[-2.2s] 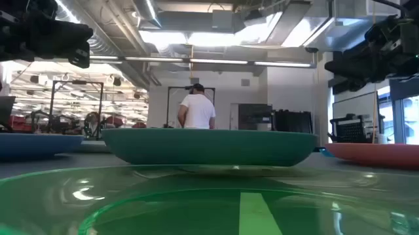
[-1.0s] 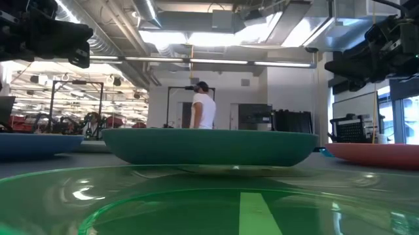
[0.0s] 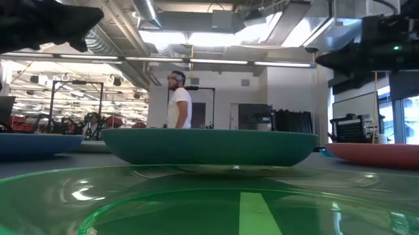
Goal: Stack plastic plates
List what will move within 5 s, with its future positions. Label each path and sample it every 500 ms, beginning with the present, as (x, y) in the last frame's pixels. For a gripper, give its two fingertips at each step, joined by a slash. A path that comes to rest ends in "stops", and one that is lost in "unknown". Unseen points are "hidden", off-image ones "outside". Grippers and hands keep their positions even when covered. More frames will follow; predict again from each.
dark teal plate: (209, 146) (209, 146) (209, 146) (209, 146) (209, 146) (209, 146) (209, 146) (214, 146) (220, 145) (222, 143) (224, 140)
robot's left gripper: (103, 14)/(102, 13) (113, 22)/(113, 21) (118, 30)/(117, 29) (119, 35)/(118, 33) (125, 47)/(125, 45) (123, 28)/(123, 27) (123, 25)/(122, 24) (124, 29)/(124, 28) (124, 30)/(124, 28) (123, 27)/(123, 25) (123, 27)/(123, 25)
robot's right gripper: (315, 61)/(315, 61) (275, 64)/(275, 64) (230, 80)/(231, 81) (213, 90)/(213, 90) (199, 78)/(199, 78) (188, 111)/(188, 111) (236, 116)/(239, 120) (256, 140)/(262, 142) (255, 148)/(258, 149) (253, 145)/(253, 145) (246, 110)/(246, 110)

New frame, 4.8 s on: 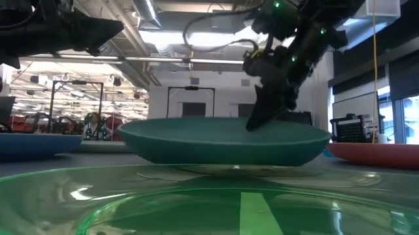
dark teal plate: (224, 141) (225, 139) (226, 137) (227, 135) (222, 138) (222, 138) (222, 138) (224, 139) (229, 140) (236, 140) (243, 140)
dark teal plate: hidden hidden hidden (222, 145) (222, 145) (222, 145) (222, 145) (223, 145) (228, 145) (235, 145) (242, 145)
pale grey-green plate: (118, 146) (118, 146) (118, 146) (118, 146) (118, 146) (118, 146) (118, 146) (118, 146) (125, 145) (134, 138) (130, 124)
robot's left gripper: (123, 27)/(123, 25) (123, 26)/(123, 25) (123, 26)/(122, 25) (123, 26)/(122, 25) (123, 26)/(123, 25) (129, 36)/(128, 35) (131, 27)/(130, 25) (130, 22)/(130, 21) (127, 13)/(127, 11) stops
robot's right gripper: (249, 127)/(249, 128) (244, 89)/(244, 89) (248, 110)/(248, 110) (248, 124)/(251, 125) (231, 104)/(236, 107) (196, 100)/(200, 101) (153, 113)/(157, 111) (140, 146)/(145, 141) (141, 151)/(145, 148) (144, 149)/(144, 148) (134, 115)/(134, 115)

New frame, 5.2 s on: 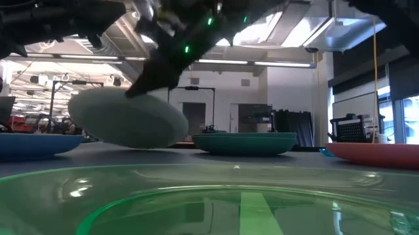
dark teal plate: (245, 140) (246, 140) (247, 140) hidden (250, 142) (250, 142) (251, 140) (252, 134) (252, 142) (253, 142) (238, 128)
dark teal plate: (244, 146) (245, 146) (246, 146) hidden (250, 146) (250, 146) (250, 146) (251, 146) (252, 146) (253, 146) (238, 132)
pale grey-green plate: (128, 118) (154, 112) (181, 106) (224, 136) (249, 156) stops
robot's left gripper: (125, 9)/(125, 7) (123, 5)/(123, 3) (123, 6)/(123, 4) (123, 7)/(122, 5) (123, 3)/(122, 0) (123, 3)/(121, 0) (124, 5)/(123, 3) (124, 3)/(122, 0) stops
robot's right gripper: (130, 93)/(130, 93) (151, 55)/(151, 55) (202, 65)/(202, 65) (253, 144)/(253, 144) (258, 157)/(256, 157) (232, 88)/(233, 86) (234, 136)/(238, 134) (228, 133)/(232, 132) (228, 142)/(231, 141) (231, 145)/(233, 143) (228, 126)/(228, 126)

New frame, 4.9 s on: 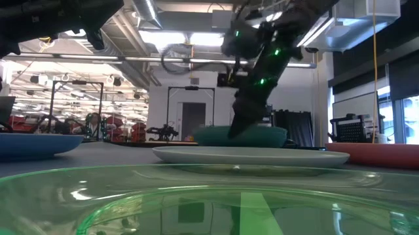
dark teal plate: (240, 135) (228, 98) (255, 99) (253, 116) (258, 133) stops
dark teal plate: (240, 140) (228, 103) (255, 107) (253, 125) (258, 142) stops
coral red plate: (382, 155) (382, 155) (382, 155) (382, 155) (382, 155) (382, 155) (382, 151) (368, 136) (307, 86) (267, 101) (251, 115)
robot's right gripper: (230, 134)/(230, 134) (235, 87)/(235, 87) (279, 78)/(278, 79) (281, 89)/(275, 92) (328, 47)/(312, 60) outside/(412, 144) outside/(413, 164) (396, 133)/(395, 133) (317, 53)/(317, 54) (279, 95)/(279, 95) (265, 123)/(263, 123)

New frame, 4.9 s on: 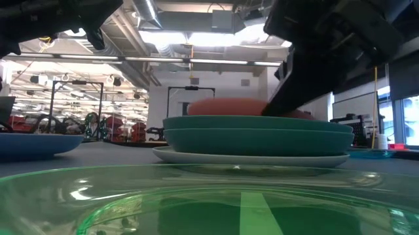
blue plate: (34, 146) (34, 146) (34, 146) (34, 146) (34, 146) (34, 146) (34, 146) (36, 145) (38, 145) (46, 140) (64, 110)
robot's left gripper: outside (129, 0)/outside (143, 36)/(141, 34) (149, 40)/(147, 38) (86, 69)/(76, 60) (17, 98)/(6, 93) outside outside outside outside (29, 104)/(28, 104)
robot's right gripper: (264, 119)/(263, 119) (241, 86)/(238, 90) (230, 67)/(228, 72) (228, 64)/(226, 69) (228, 64)/(226, 69) (230, 68)/(228, 72) (230, 68)/(228, 72) (230, 77)/(228, 81) (230, 77)/(228, 81) (231, 77)/(229, 81) (251, 58)/(247, 64)

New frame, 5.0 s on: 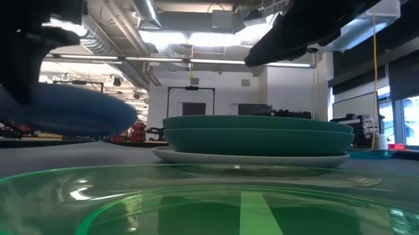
blue plate: (64, 110) (132, 107) (200, 104) (253, 104) (249, 120) stops
transparent green plate: (211, 202) (211, 202) (211, 202) (211, 202) (211, 202) (211, 202) (211, 202) (211, 202) (212, 202) (217, 201) (225, 200)
robot's left gripper: (29, 104)/(28, 104) (116, 56)/(115, 56) (208, 86)/(207, 87) (221, 113)/(218, 115) (196, 66)/(188, 66) (131, 78)/(119, 74) outside outside outside outside outside
robot's right gripper: (251, 58)/(247, 64) (270, 40)/(265, 49) (283, 29)/(279, 37) (285, 33)/(280, 41) (313, 35)/(303, 48) (343, 32)/(329, 46) (336, 58)/(323, 68) (334, 57)/(321, 66) stops

